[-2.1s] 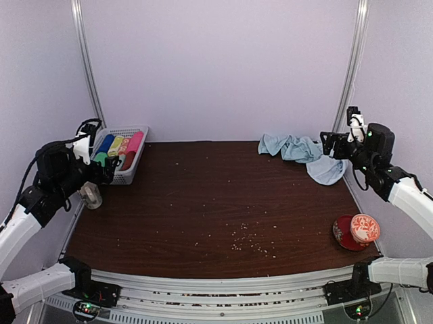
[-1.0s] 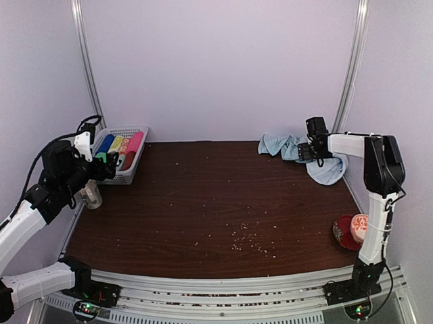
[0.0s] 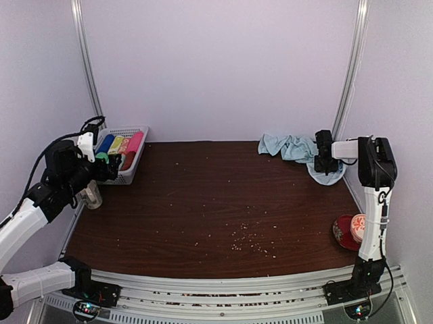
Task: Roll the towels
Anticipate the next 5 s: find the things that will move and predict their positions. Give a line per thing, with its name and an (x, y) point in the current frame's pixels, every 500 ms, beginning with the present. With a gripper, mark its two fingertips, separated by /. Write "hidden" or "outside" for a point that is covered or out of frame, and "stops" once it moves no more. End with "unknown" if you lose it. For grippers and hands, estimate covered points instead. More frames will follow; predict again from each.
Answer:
light blue towel: (327, 167) (329, 155) (322, 132) (284, 131) (261, 159) (249, 193) (258, 195) (258, 198) stops
robot's left gripper: (95, 152)/(120, 156) (95, 152)/(121, 156) (95, 152)/(121, 156) (97, 152)/(122, 156) (102, 154)/(127, 159) (139, 163)/(163, 170) (169, 165)/(193, 176) (162, 170)/(186, 182) (148, 175)/(173, 185) (145, 176)/(171, 186) (151, 176)/(176, 187)
robot's right gripper: (322, 167)/(332, 167) (328, 149)/(328, 149) (331, 95)/(332, 95) (292, 84)/(292, 84) (259, 125)/(259, 125) (275, 157)/(275, 157) (291, 168)/(302, 160) (260, 181)/(269, 163) (263, 194)/(270, 176) (265, 193)/(271, 180) (268, 183)/(268, 182)

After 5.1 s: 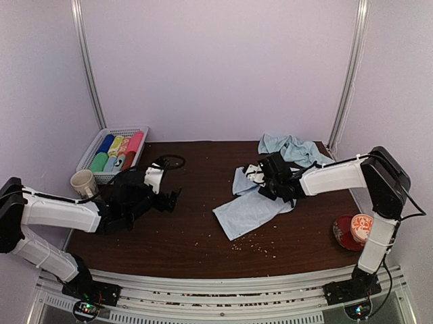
robot's left gripper: (157, 175)/(181, 189) (207, 172)/(224, 193) (227, 170)/(242, 190) (240, 168)/(253, 187) (238, 174)/(249, 191) (238, 173)/(247, 185) (236, 176)/(247, 192) (245, 165)/(262, 185) (249, 164)/(266, 181) (250, 167)/(262, 179) (249, 171)/(257, 180)
robot's right gripper: (266, 180)/(266, 179) (265, 176)/(265, 176) (268, 170)/(268, 170) (271, 168)/(272, 168) (272, 168)/(272, 168) (274, 162)/(275, 162) stops

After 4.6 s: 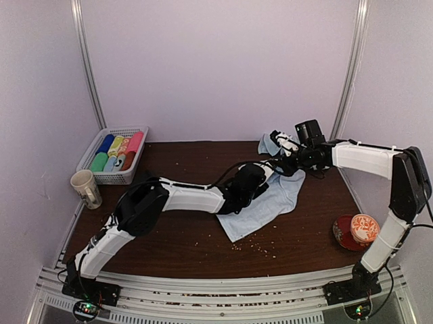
light blue towel: (262, 197) (262, 197) (261, 198) (250, 198) (230, 197) (216, 201) (212, 205) (212, 205) (212, 205) (206, 202) (205, 202)
robot's left gripper: (249, 167)/(261, 179) (250, 172)/(256, 179) (248, 180)/(248, 180) (221, 166)/(221, 166) (181, 182)/(182, 182) (150, 187)/(150, 187) (147, 189)/(147, 189) (146, 191)/(146, 191) (145, 191)/(145, 192) (135, 184)/(135, 184) (127, 176)/(127, 176)
robot's right gripper: (277, 164)/(277, 163) (277, 163)/(278, 162) (277, 165)/(277, 165) (258, 166)/(260, 164) (224, 159)/(224, 159) (211, 164)/(224, 150) (259, 212)/(269, 196) (254, 249)/(257, 230) (250, 250)/(252, 236) (266, 225)/(266, 225) (293, 204)/(296, 192)

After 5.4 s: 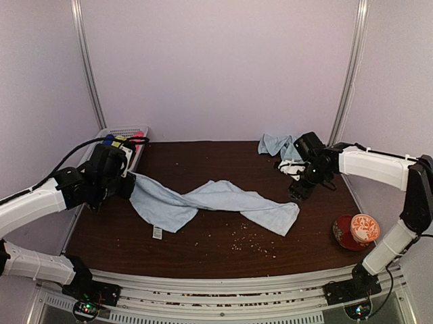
light blue towel: (208, 203) (208, 203) (208, 203) (209, 203) (209, 204) (209, 204) (209, 204) (215, 195) (224, 182) (237, 195) (241, 205)
robot's left gripper: (127, 176)/(127, 177) (127, 176)/(127, 177) (128, 177)/(128, 177) (127, 177)/(128, 177) (128, 177)/(128, 177) (127, 176)/(127, 176) (127, 176)/(128, 176) (126, 171)/(126, 171) (133, 138)/(134, 138) (120, 135)/(121, 135) (150, 173)/(150, 173)
robot's right gripper: (291, 197)/(300, 181) (290, 206)/(299, 199) (286, 208)/(294, 201) (285, 211)/(288, 206) (292, 216)/(294, 213) (298, 219)/(300, 216) (298, 217)/(298, 216) (308, 186)/(308, 185) (330, 138)/(330, 138) (354, 122)/(355, 122) (317, 157)/(317, 157)

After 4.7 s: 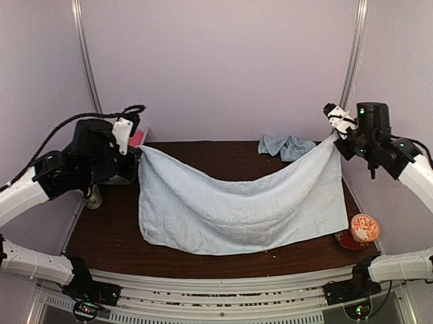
light blue towel: (244, 206) (239, 204) (236, 195) (235, 192) (235, 197) (236, 201) (236, 204) (235, 206) stops
robot's left gripper: (139, 152)/(139, 152) (158, 169)/(158, 169) (155, 158)/(155, 159) (157, 157)/(157, 157) (154, 161)/(155, 161) (153, 176)/(153, 176) (150, 192)/(150, 192) (145, 199)/(146, 199) (144, 203)/(144, 203) (143, 201)/(143, 201) (145, 210)/(146, 210)
robot's right gripper: (340, 132)/(340, 132) (314, 161)/(314, 161) (316, 149)/(316, 149) (319, 153)/(319, 153) (320, 158)/(321, 158) (325, 171)/(325, 171) (326, 183)/(327, 183) (328, 194)/(328, 194) (329, 199)/(330, 199) (331, 202)/(331, 202) (331, 209)/(331, 208)

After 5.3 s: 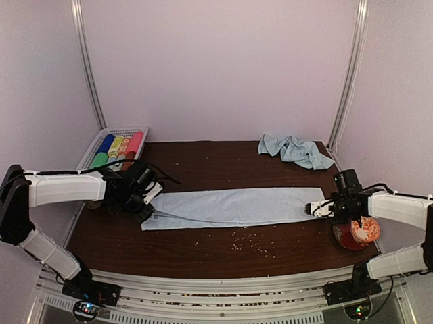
robot's left gripper: (144, 211)/(147, 213) (130, 192)/(151, 210) (145, 183)/(155, 189) (156, 196)/(160, 199) (152, 198)/(156, 201) (151, 191)/(156, 195) (138, 179)/(158, 192) (187, 167)/(204, 180) (218, 198)/(228, 207) (216, 198)/(228, 209) (206, 187)/(226, 202)
robot's right gripper: (329, 213)/(329, 207) (332, 212)/(332, 185) (312, 162)/(316, 157) (311, 186)/(313, 185) (314, 190)/(316, 189) (314, 184)/(315, 183) (308, 170)/(318, 163) (275, 168)/(277, 167) (265, 207)/(265, 207) (268, 206)/(274, 203) (307, 186)/(319, 186)

